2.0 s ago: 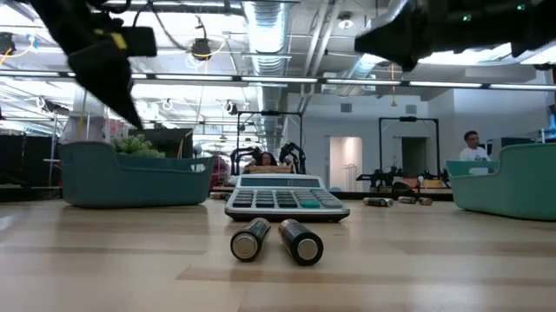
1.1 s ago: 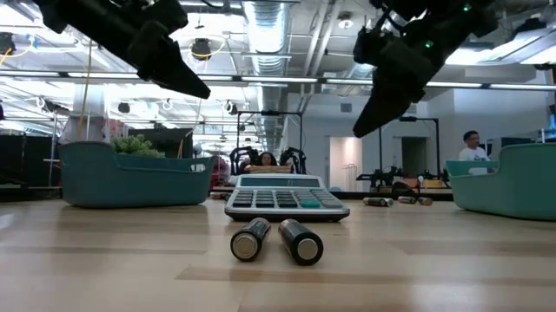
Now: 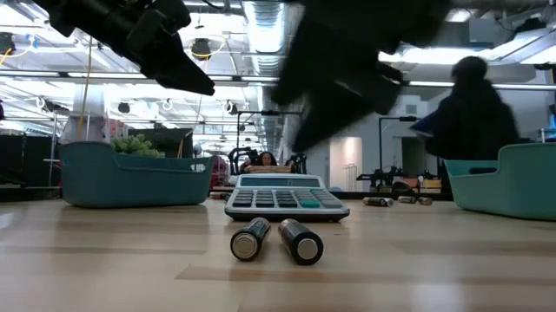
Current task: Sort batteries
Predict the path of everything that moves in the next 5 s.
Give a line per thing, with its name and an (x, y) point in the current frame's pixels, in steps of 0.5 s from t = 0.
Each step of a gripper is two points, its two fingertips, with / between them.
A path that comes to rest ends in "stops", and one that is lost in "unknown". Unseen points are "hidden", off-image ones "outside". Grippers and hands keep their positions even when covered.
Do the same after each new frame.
black and copper battery: (300, 241) (300, 241) (300, 241) (322, 237) (335, 233) (345, 224) (356, 212) hidden hidden hidden (389, 69)
robot's right gripper: (285, 91)/(302, 142) (310, 154)/(342, 181) (287, 199)/(328, 215) (316, 237)/(346, 234) (340, 245)/(344, 234) (352, 257)/(353, 253) (359, 219)/(359, 218) (354, 146)/(353, 146) outside (325, 10)/(325, 10) (393, 79)/(393, 80)

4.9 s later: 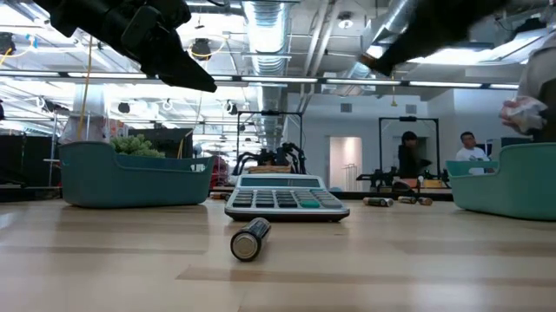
black and copper battery: (376, 64) (440, 88) (454, 101) (481, 120) (494, 133) hidden hidden hidden hidden hidden hidden
robot's left gripper: (215, 89)/(212, 84) (215, 89)/(211, 85) (221, 85)/(220, 82) (224, 86)/(226, 83) (228, 80)/(231, 75) (230, 76)/(233, 70) (230, 74)/(231, 67) (230, 60)/(225, 52) (230, 61)/(225, 53) (230, 63)/(226, 54) (199, 67)/(167, 59)
robot's right gripper: (372, 65)/(372, 66) (439, 87)/(439, 88) (453, 100)/(452, 101) (479, 120)/(480, 121) (500, 131)/(503, 134) (481, 117)/(486, 125) (401, 85)/(402, 95) (368, 77)/(370, 89) (347, 86)/(349, 100) (322, 129)/(325, 136) (338, 39)/(340, 46)

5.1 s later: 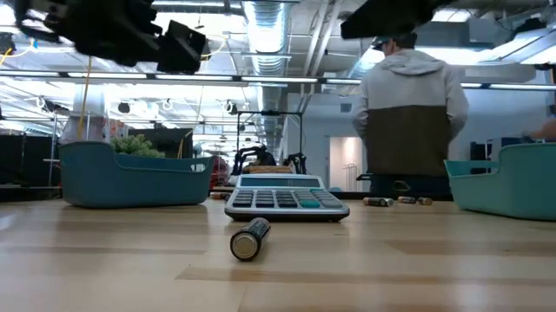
black and copper battery: (250, 238) (250, 238) (250, 238) (250, 238) (257, 239) (314, 208) (428, 125) (447, 89) (488, 98) (505, 112) (504, 108)
robot's left gripper: (193, 67)/(155, 58) (225, 113)/(171, 104) (267, 209)/(213, 208) (258, 247)/(194, 251) (244, 270)/(203, 273) (294, 246)/(280, 248) (423, 127)/(420, 128) (448, 70)/(448, 69) (496, 107)/(498, 105) (500, 117)/(503, 115) (506, 103)/(509, 102)
robot's right gripper: (342, 29)/(343, 36) outside outside outside outside outside outside outside outside stops

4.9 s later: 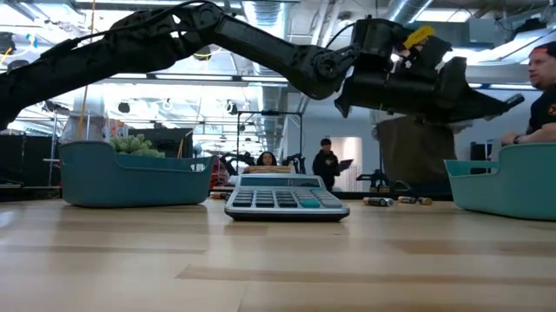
black and copper battery: (504, 107) (503, 109) (495, 127) (491, 139) (492, 139) hidden hidden hidden hidden hidden hidden
robot's left gripper: (505, 106)/(508, 105) (504, 109)/(507, 107) (493, 134)/(496, 133) (490, 139)/(494, 138) (490, 139)/(495, 137) (487, 140)/(500, 135) (465, 117)/(472, 110) (458, 80)/(458, 79) (415, 55)/(415, 55) (279, 56)/(279, 56) (212, 65)/(212, 65)
robot's right gripper: outside outside outside outside outside outside outside outside outside outside (382, 38)/(386, 41)

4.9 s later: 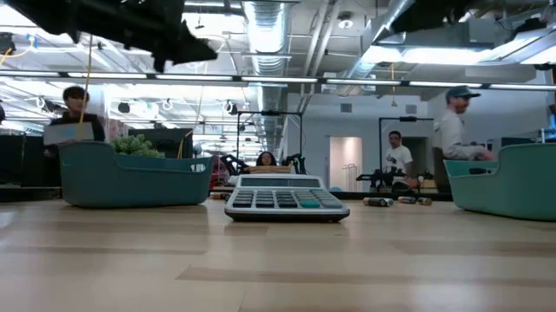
black and copper battery: (407, 200) (407, 200) (407, 200) (407, 200) (407, 200) (406, 200) (403, 200) (403, 178) (407, 143) (432, 119) (488, 114)
robot's left gripper: (217, 58)/(217, 58) (212, 68)/(212, 68) (210, 75)/(210, 75) (210, 75)/(210, 75) (210, 74)/(210, 74) (210, 75)/(210, 75) (218, 87)/(218, 87) stops
robot's right gripper: (391, 28)/(395, 31) (357, 91)/(365, 95) (378, 158)/(388, 158) (395, 189)/(406, 186) (401, 192)/(414, 189) (400, 210)/(412, 206) (398, 209)/(399, 208) (385, 193)/(385, 193) (362, 132)/(363, 132) (456, 119)/(456, 120) (512, 115)/(512, 115)

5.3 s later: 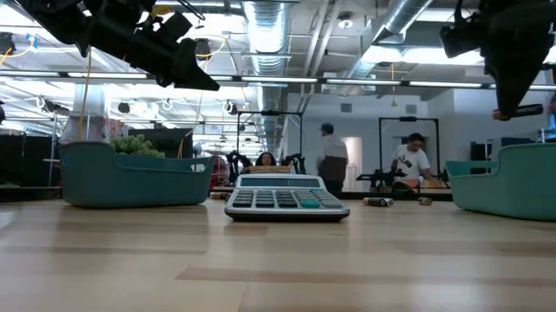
robot's left gripper: (219, 88)/(219, 88) (219, 88)/(219, 88) (219, 89)/(219, 89) (216, 99)/(217, 98) (195, 107)/(196, 105) (112, 100)/(111, 93) outside outside outside outside outside
robot's right gripper: (510, 113)/(510, 114) (512, 116)/(514, 114) (432, 99)/(435, 103) (363, 80)/(362, 85) (351, 90)/(352, 97) (344, 80)/(346, 87) (345, 83)/(348, 87) (344, 71)/(346, 76) stops

